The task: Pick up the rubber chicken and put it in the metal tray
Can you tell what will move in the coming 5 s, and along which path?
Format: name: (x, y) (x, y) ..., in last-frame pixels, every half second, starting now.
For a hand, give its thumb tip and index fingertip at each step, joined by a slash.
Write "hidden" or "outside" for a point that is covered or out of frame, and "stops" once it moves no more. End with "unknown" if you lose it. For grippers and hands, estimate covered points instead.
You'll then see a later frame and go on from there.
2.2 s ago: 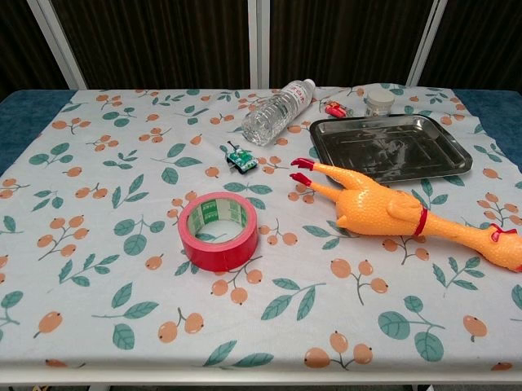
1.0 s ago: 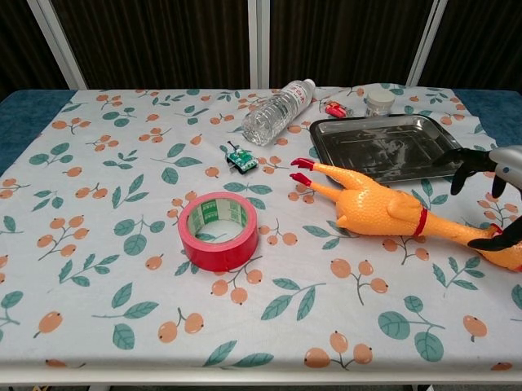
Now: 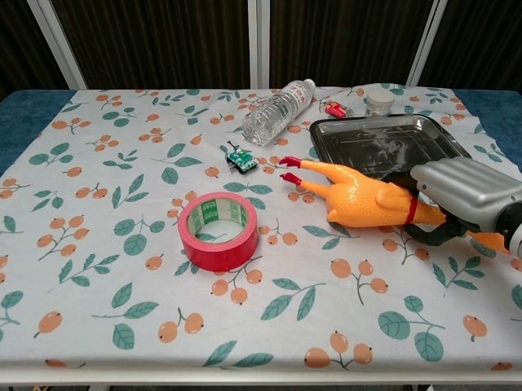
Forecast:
orange rubber chicken: (397, 206) (367, 120) (264, 26) (186, 19) (148, 18) (137, 16) (131, 14) (129, 13) (128, 8) (130, 9) (133, 11)
right robot hand: (405, 227)/(381, 182) (383, 138)/(356, 94) (294, 43)/(280, 3) (216, 26)/(203, 0) (175, 24)/(163, 0) (164, 22)/(153, 0) (158, 21)/(148, 0) (156, 21)/(146, 0) (155, 20)/(145, 0) (158, 18)/(148, 0) (162, 22)/(150, 0)
left robot hand: outside outside outside (46, 48)/(56, 1) (53, 22)/(64, 0) (76, 34)/(78, 0) (94, 43)/(86, 3) (98, 41)/(83, 13) (93, 19)/(71, 25) (86, 24)/(70, 27) (89, 44)/(76, 20)

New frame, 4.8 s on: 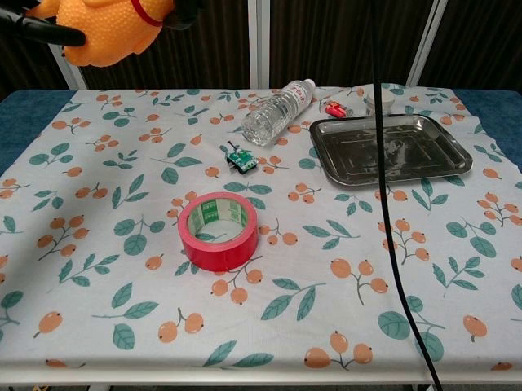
orange rubber chicken: (133, 11) (134, 11) (135, 11) (136, 7) (139, 9) (138, 10) (139, 12) (139, 15) (167, 15) (245, 11) (367, 46)
right robot hand: (163, 21)/(150, 0) (161, 23)/(149, 0) (164, 23)/(152, 0) (167, 19)/(155, 0) (171, 20)/(157, 0) (170, 21)/(157, 0) (171, 24)/(157, 0) (170, 27)/(157, 0) (198, 27)/(185, 0) (274, 24)/(261, 0) (386, 61)/(371, 32)
left robot hand: (85, 38)/(72, 24) (95, 51)/(82, 12) (96, 43)/(81, 15) (100, 24)/(72, 27) (94, 29)/(70, 37) (99, 38)/(74, 36) (104, 43)/(79, 35) (104, 31)/(76, 38) (90, 38)/(65, 28) (55, 48)/(41, 5) (28, 57)/(7, 10)

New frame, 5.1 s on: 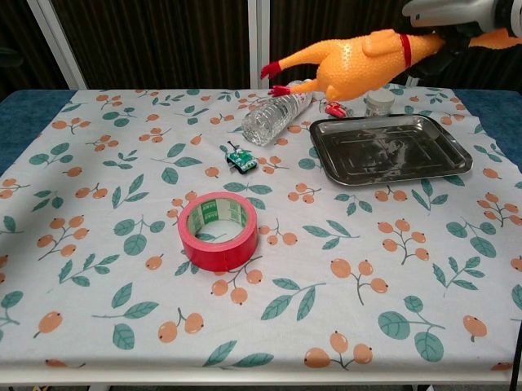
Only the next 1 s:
orange rubber chicken: (393, 55) (398, 110) (405, 144)
right robot hand: (410, 71)/(395, 40) (413, 122)/(402, 95) (439, 160)/(397, 108)
left robot hand: (23, 59)/(0, 12) (15, 64)/(0, 20) (12, 62)/(0, 20)

